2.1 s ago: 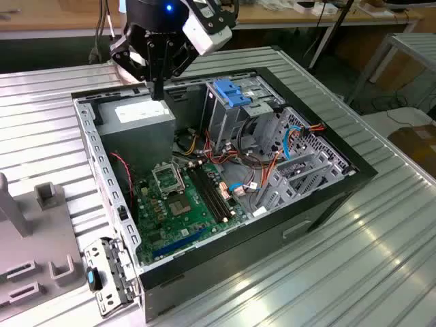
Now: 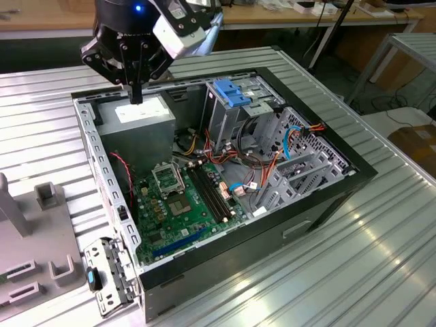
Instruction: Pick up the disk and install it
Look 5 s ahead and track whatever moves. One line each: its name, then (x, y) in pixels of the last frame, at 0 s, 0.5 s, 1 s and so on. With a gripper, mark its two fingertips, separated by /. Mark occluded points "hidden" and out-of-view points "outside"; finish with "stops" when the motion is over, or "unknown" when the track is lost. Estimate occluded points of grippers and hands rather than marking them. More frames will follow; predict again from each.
gripper: (137, 102)/(137, 102) (129, 104)/(128, 104) (115, 104)/(114, 104) (100, 105)/(99, 105) (80, 108)/(80, 108) (58, 111)/(58, 111) (34, 115)/(34, 115) (8, 119)/(7, 119) outside outside outside

